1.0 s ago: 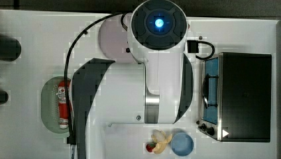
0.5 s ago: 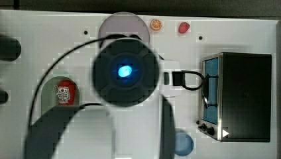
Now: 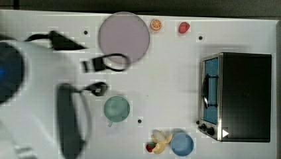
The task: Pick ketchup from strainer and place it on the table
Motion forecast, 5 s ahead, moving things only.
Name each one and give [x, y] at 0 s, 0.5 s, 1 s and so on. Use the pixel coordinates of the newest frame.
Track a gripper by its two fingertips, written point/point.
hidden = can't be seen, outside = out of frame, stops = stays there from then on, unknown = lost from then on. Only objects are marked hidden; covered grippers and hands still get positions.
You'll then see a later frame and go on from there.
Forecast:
red ketchup bottle: hidden [65, 102] [65, 102] [65, 102] [65, 102] [59, 100] [47, 97] [47, 76] [84, 54] [152, 47] hidden
gripper: [97, 85]/[70, 70] [50, 105]/[24, 101] [44, 107]/[21, 107] [61, 106]/[41, 106] [72, 106]/[55, 105] [69, 103]/[56, 102] [53, 104]/[39, 101] [41, 91]/[24, 85] [83, 63]/[68, 55] [153, 57]/[140, 49] [167, 66]/[154, 58]

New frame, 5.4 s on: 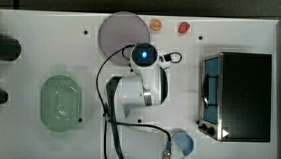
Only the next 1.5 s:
gripper: [153, 78]/[140, 72] [151, 96]/[139, 90] [153, 91]/[137, 83] [166, 58]/[145, 47]

